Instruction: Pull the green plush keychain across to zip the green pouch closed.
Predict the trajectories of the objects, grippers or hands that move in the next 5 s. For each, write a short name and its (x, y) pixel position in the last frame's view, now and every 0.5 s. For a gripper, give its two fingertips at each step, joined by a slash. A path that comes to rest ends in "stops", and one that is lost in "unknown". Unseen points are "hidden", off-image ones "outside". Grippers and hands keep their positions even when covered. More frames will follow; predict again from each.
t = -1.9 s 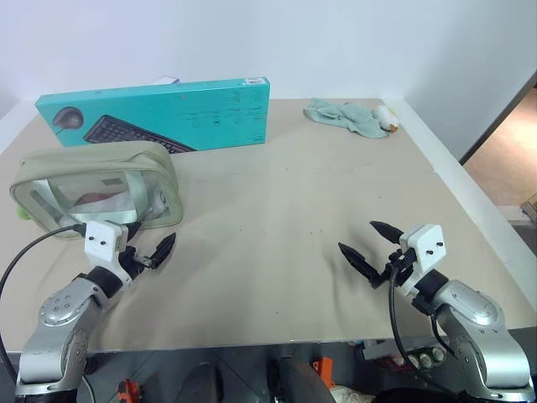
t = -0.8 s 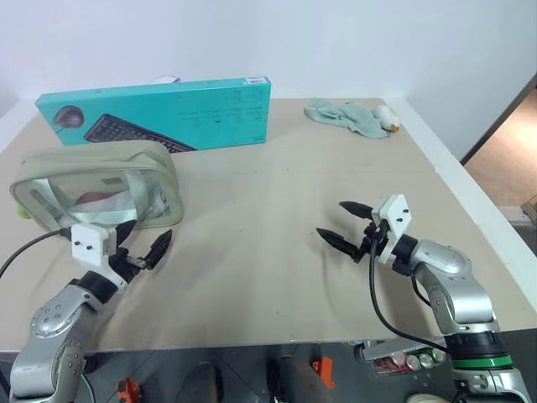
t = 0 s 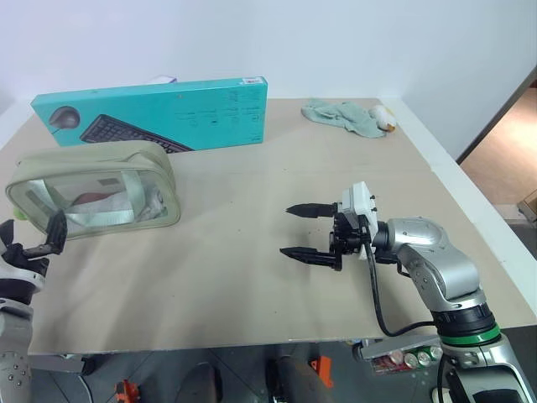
green pouch with clear window: (96, 188) (96, 188) (134, 181) (171, 174) (218, 168) (264, 185) (292, 198) (291, 199) stops
green plush keychain: (23, 210) (23, 210) (66, 205) (108, 200) (162, 198) (195, 197) (216, 197) stops
left gripper: (13, 219)/(61, 210) (0, 198)/(44, 189) (52, 188)/(84, 183) (104, 177)/(125, 178) (169, 170)/(180, 174) (208, 174)/(216, 180) (232, 181)/(240, 188) (231, 181)/(239, 188) (230, 181)/(238, 188) (217, 176)/(229, 184) (170, 166)/(193, 181)
right gripper: (285, 211)/(279, 250) (289, 210)/(281, 249) (294, 209)/(285, 247) (299, 209)/(288, 246) (306, 206)/(293, 242) (357, 204)/(336, 234) (390, 200)/(364, 226) (375, 194)/(357, 211) (360, 188)/(350, 197) stops

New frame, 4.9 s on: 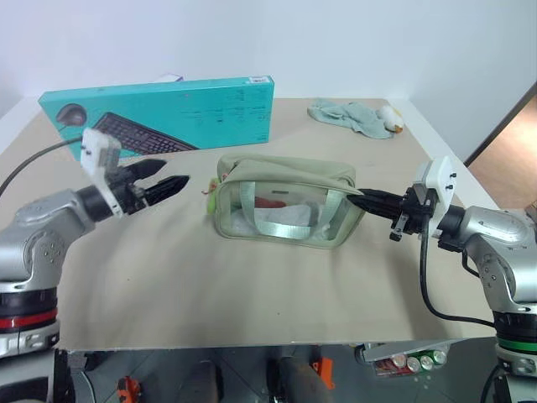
green plush keychain: (213, 197) (215, 196) (215, 193) (214, 188) (215, 183) (212, 175) (245, 149) (286, 142) (305, 160) (296, 169) (291, 173)
left gripper: (167, 161)/(190, 176) (183, 183)/(205, 199) (195, 189)/(217, 205) (195, 184)/(218, 201) (206, 190)/(218, 200) (207, 186)/(213, 190) (232, 159)/(237, 164) (267, 147)/(270, 153) (284, 156)/(285, 164) (248, 135)/(255, 157) (215, 153)/(226, 177)

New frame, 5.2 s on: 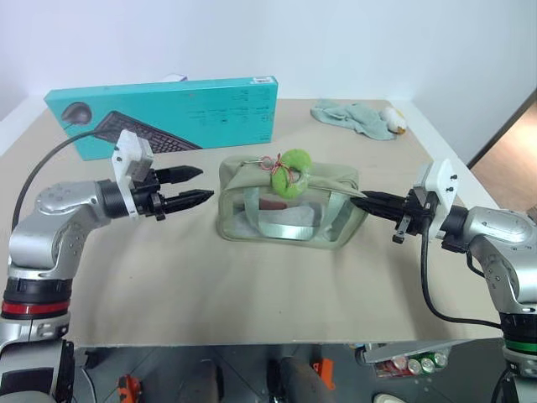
green pouch with clear window: (290, 201) (290, 201) (294, 201) (296, 201) (302, 202) (302, 202) (303, 203) (306, 204) (315, 205) (317, 205) (320, 203)
green plush keychain: (291, 173) (291, 173) (294, 174) (296, 175) (305, 175) (308, 175) (311, 171) (317, 154) (320, 131) (322, 123) (336, 129)
left gripper: (203, 171)/(215, 192) (222, 183)/(230, 198) (228, 182)/(233, 192) (232, 181)/(236, 186) (239, 182)/(243, 187) (239, 182)/(243, 187) (240, 182)/(244, 187) (242, 183)/(246, 187) (249, 186)/(253, 191) (251, 184)/(255, 189) (254, 183)/(258, 188)
right gripper: (358, 191)/(350, 199) (357, 191)/(349, 199) (352, 175)/(341, 192) (347, 145)/(326, 181) (287, 162)/(263, 204) (298, 161)/(277, 191) (301, 169)/(289, 184) (313, 156)/(307, 163) (320, 128)/(313, 135) (330, 112)/(323, 121) (344, 120)/(337, 128)

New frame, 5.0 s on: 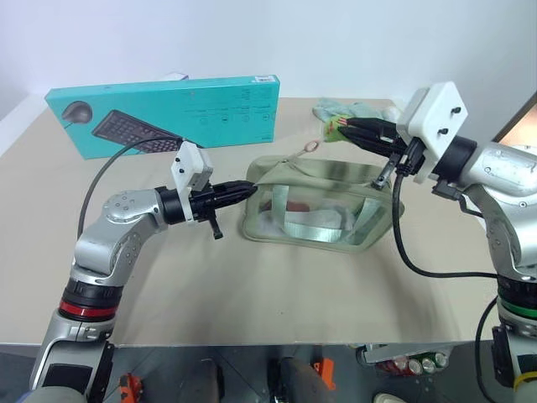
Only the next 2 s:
green plush keychain: (336, 129) (369, 139) (446, 171) (412, 216) (401, 231)
left gripper: (254, 183)/(258, 188) (253, 181)/(256, 186) (253, 179)/(258, 184) (258, 180)/(262, 185) (247, 170)/(258, 182)
right gripper: (344, 120)/(337, 128) (377, 130)/(370, 137) (456, 164)/(450, 169) (413, 212)/(407, 216) (411, 212)/(393, 230)

